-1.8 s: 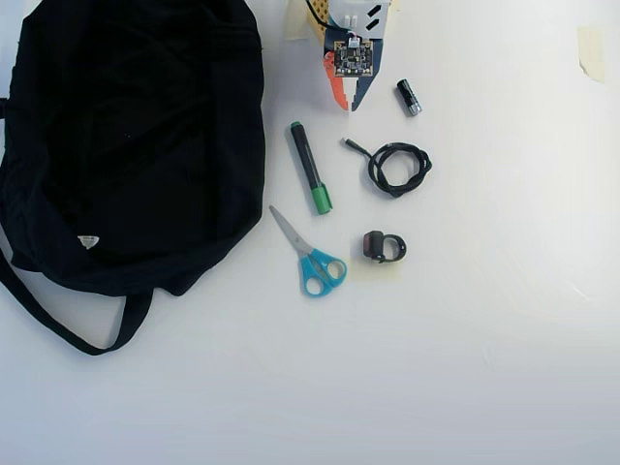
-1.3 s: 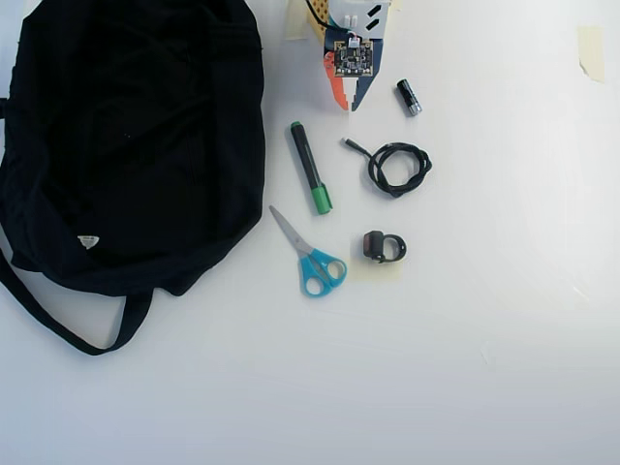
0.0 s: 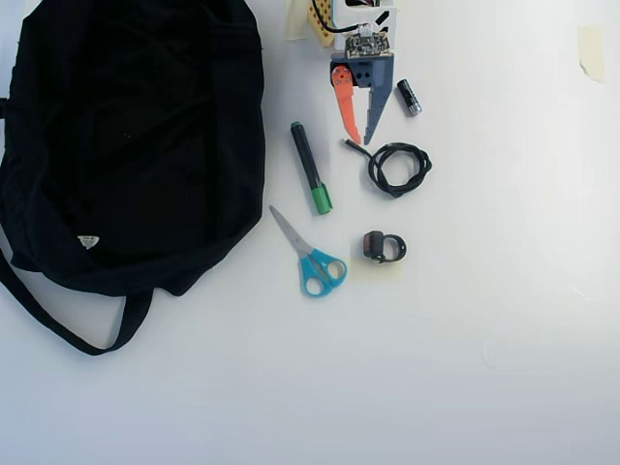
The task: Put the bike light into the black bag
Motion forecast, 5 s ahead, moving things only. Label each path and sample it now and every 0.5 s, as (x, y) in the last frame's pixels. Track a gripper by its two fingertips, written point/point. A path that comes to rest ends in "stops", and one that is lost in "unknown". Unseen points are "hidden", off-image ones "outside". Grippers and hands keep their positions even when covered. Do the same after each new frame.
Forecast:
gripper: (367, 146)/(367, 146) (393, 223)/(393, 223) (380, 290)/(380, 290) (383, 288)/(383, 288) (408, 262)/(408, 263) (416, 216)/(416, 216) (418, 201)/(417, 201) (405, 232)/(405, 232) (406, 245)/(405, 246) (405, 247)/(401, 265) (404, 251)/(397, 280)

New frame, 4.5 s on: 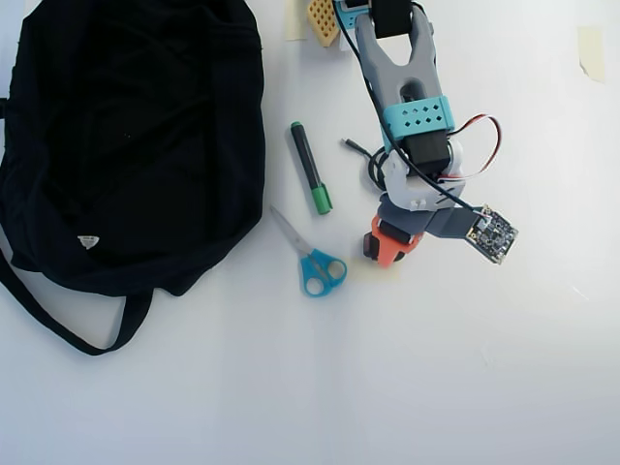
black bike light with strap: (384, 247) (384, 247) hidden hidden hidden hidden (426, 202) (398, 180) (348, 108) (281, 78) (159, 62)
gripper: (405, 247)/(401, 265) (404, 251)/(397, 280) (397, 249)/(390, 278) (392, 251)/(391, 254) (389, 241)/(389, 241) (397, 228)/(397, 229) (414, 223)/(414, 223) (388, 197)/(388, 197) (333, 131)/(333, 131) (258, 100)/(258, 100) (144, 61)/(143, 61)

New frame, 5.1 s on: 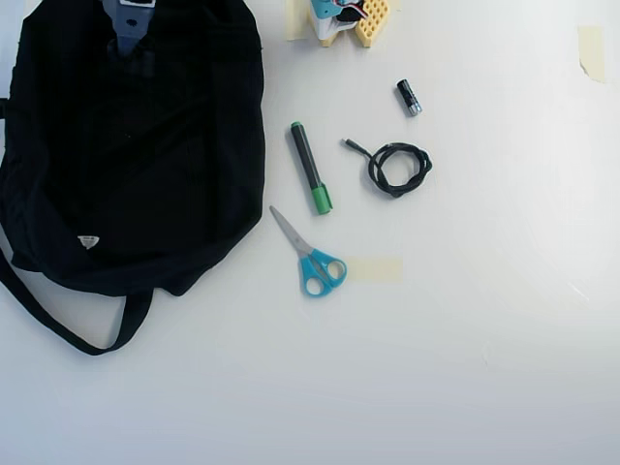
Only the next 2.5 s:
black bike light with strap: (133, 59) (141, 93) stops
gripper: (111, 54)/(111, 54) (112, 83)/(80, 65) (313, 103)/(312, 103) (407, 54)/(407, 54) (390, 71)/(390, 71) (364, 98)/(364, 98)

